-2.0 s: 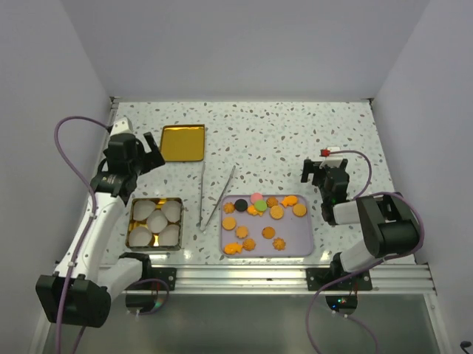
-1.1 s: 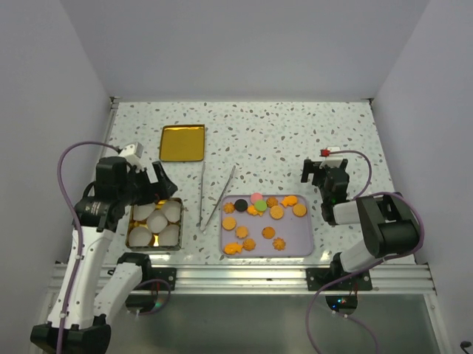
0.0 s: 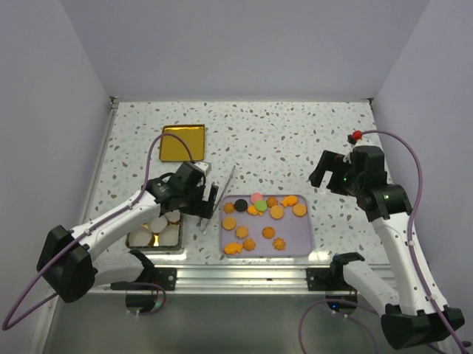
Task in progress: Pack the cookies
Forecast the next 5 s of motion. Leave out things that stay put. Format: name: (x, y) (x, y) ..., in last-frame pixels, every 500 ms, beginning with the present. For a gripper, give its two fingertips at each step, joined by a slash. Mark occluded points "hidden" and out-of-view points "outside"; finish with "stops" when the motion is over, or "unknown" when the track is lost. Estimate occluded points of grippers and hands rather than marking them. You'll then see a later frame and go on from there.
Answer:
metal tongs: (211, 196) (211, 196) (211, 196) (203, 188) (213, 165) (214, 164) (219, 172) (217, 186) (211, 206) (213, 213) (217, 215)
robot's left gripper: (188, 207)/(211, 213) (192, 210)/(215, 217) (194, 207)/(217, 214) (200, 195)/(210, 198) (207, 168)/(217, 170) (204, 170)/(215, 172) (217, 177)/(226, 179) (203, 194)/(213, 196) (198, 212)/(207, 214) (201, 219)/(211, 223) (203, 221)/(214, 225)
robot's right gripper: (311, 177)/(337, 183) (312, 181)/(338, 186) (313, 180)/(340, 185) (311, 178)/(338, 182) (291, 162)/(314, 169) (259, 155)/(278, 163) (237, 159)/(254, 168) (264, 155)/(286, 158) (282, 179)/(307, 181) (284, 181)/(311, 184) (287, 181)/(313, 184)

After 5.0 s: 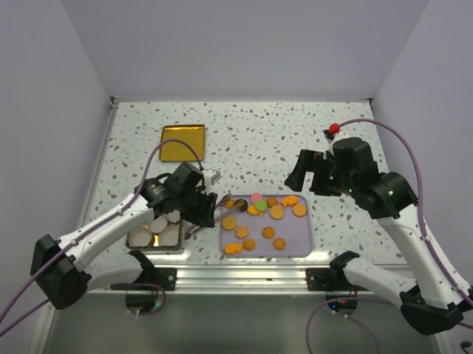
metal tongs: (217, 215) (220, 211) (220, 214) (221, 214) (203, 207) (171, 202) (164, 212) (165, 214) (166, 220) (166, 221) (169, 218)
black round cookie: (241, 205) (241, 205) (241, 205) (241, 204) (220, 194) (182, 181) (168, 192) (172, 193) (171, 201) (172, 209) hidden
robot's left gripper: (203, 221)/(214, 225) (208, 215)/(218, 220) (209, 218)/(219, 224) (211, 221)/(219, 225) (210, 207)/(219, 211) (169, 209)/(179, 207) (161, 219)/(170, 214) (162, 221)/(171, 217) (162, 231)/(171, 227) (158, 234)/(170, 227) (159, 230)/(170, 224)
robot's right gripper: (287, 181)/(313, 184) (288, 182)/(315, 185) (289, 182)/(316, 184) (290, 184)/(317, 186) (290, 185)/(318, 185) (284, 184)/(310, 183) (276, 187)/(301, 185) (276, 193)/(300, 191) stops

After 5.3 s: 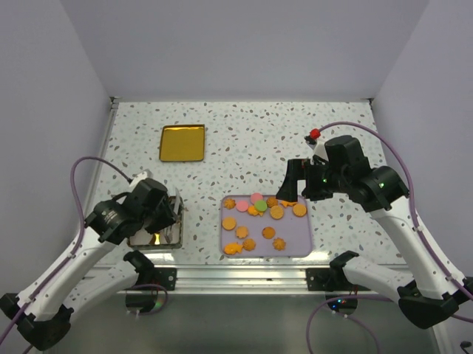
metal tongs: (171, 216) (181, 209) (189, 198) (199, 179) (204, 166) (216, 163) (226, 165) (229, 159) (230, 154) (231, 155) (234, 157)
gold tin with paper cups: (156, 222) (162, 214) (172, 201) (186, 181) (193, 180) stops
black round cookie: hidden hidden hidden (203, 172) (210, 171) (212, 171) hidden hidden hidden hidden hidden
robot's left gripper: (168, 223)/(178, 218) (180, 222)/(188, 218) (183, 205)/(190, 202) (199, 189)/(204, 187) (203, 169)/(211, 167) (206, 173)/(213, 171) (221, 175)/(227, 175) (222, 165)/(227, 164) (226, 164)/(230, 163) (222, 165)/(235, 166) (234, 176)/(247, 180)
robot's right gripper: (278, 195)/(302, 192) (279, 196)/(303, 193) (279, 196)/(304, 193) (279, 195)/(304, 191) (280, 193)/(305, 189) (262, 183)/(285, 182) (232, 151)/(249, 163) (228, 150)/(245, 164) (225, 147)/(233, 155) (228, 148)/(232, 153) (229, 151)/(233, 155)

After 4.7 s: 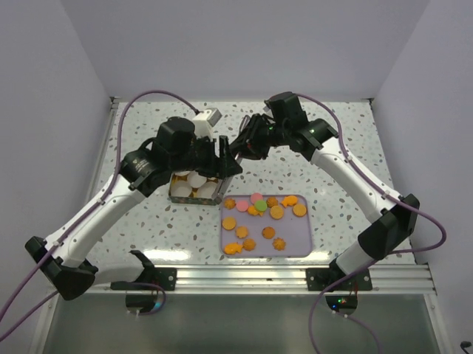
metal tongs: (232, 156) (234, 157) (231, 162) (226, 173) (235, 203) (242, 221) (243, 220) (243, 219) (242, 222) (242, 223) (241, 217)
robot's left gripper: (227, 166)/(242, 169) (233, 178)/(243, 181) (233, 177)/(239, 179) (219, 193)/(225, 195) (220, 221)/(230, 226) (225, 234)/(234, 241) (228, 233)/(237, 241) (227, 228)/(236, 235) (227, 231)/(236, 240) (228, 234)/(235, 241) (226, 231)/(232, 237)
robot's right gripper: (228, 149)/(233, 154) (228, 151)/(233, 155) (225, 146)/(245, 161) (287, 144)/(312, 157) (299, 173)/(326, 183) (304, 186)/(332, 195) (306, 187)/(335, 195) stops

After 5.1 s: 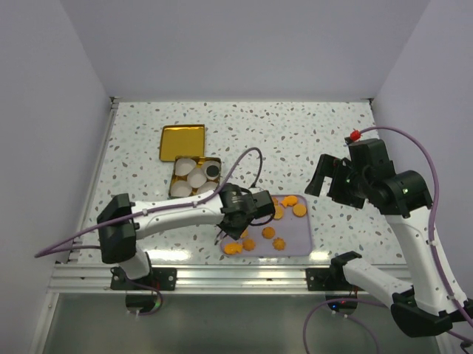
metal tongs: (241, 215) (190, 193) (181, 187) (180, 184) (188, 184) (198, 185) (209, 185) (231, 214) (235, 225) stops
robot's left gripper: (224, 227)/(231, 233) (185, 205)/(194, 207) (174, 203)/(183, 203) (173, 199)/(182, 199) (173, 199)/(183, 199) (172, 196)/(184, 196) (198, 201)/(207, 204) (218, 232)/(225, 237) (219, 237)/(227, 243) stops
robot's right gripper: (307, 190)/(335, 198) (305, 191)/(333, 199) (302, 193)/(329, 200) (302, 194)/(329, 202) (302, 194)/(329, 201) (301, 195)/(329, 202) (301, 196)/(329, 202) (301, 202)/(329, 208) stops

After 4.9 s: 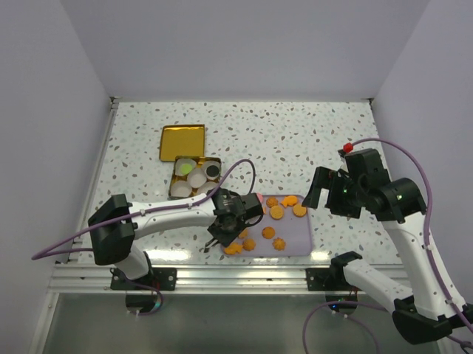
metal tongs: (235, 226) (239, 217) (218, 187) (197, 179) (188, 188) (189, 194) (190, 193) (205, 187) (230, 201) (236, 212) (237, 215)
orange fish-shaped cookie: hidden hidden (225, 148) (210, 152) (198, 164) (197, 173) (197, 174) hidden hidden (197, 174) (197, 174)
robot's left gripper: (218, 239)/(224, 244) (224, 231)/(230, 237) (210, 199)/(218, 202) (188, 196)/(196, 197) (180, 207)/(188, 208) (182, 210)/(191, 211) (181, 208)/(192, 208) (195, 203)/(204, 205) (219, 219)/(227, 223) (225, 225)/(234, 230) (224, 227)/(235, 233)

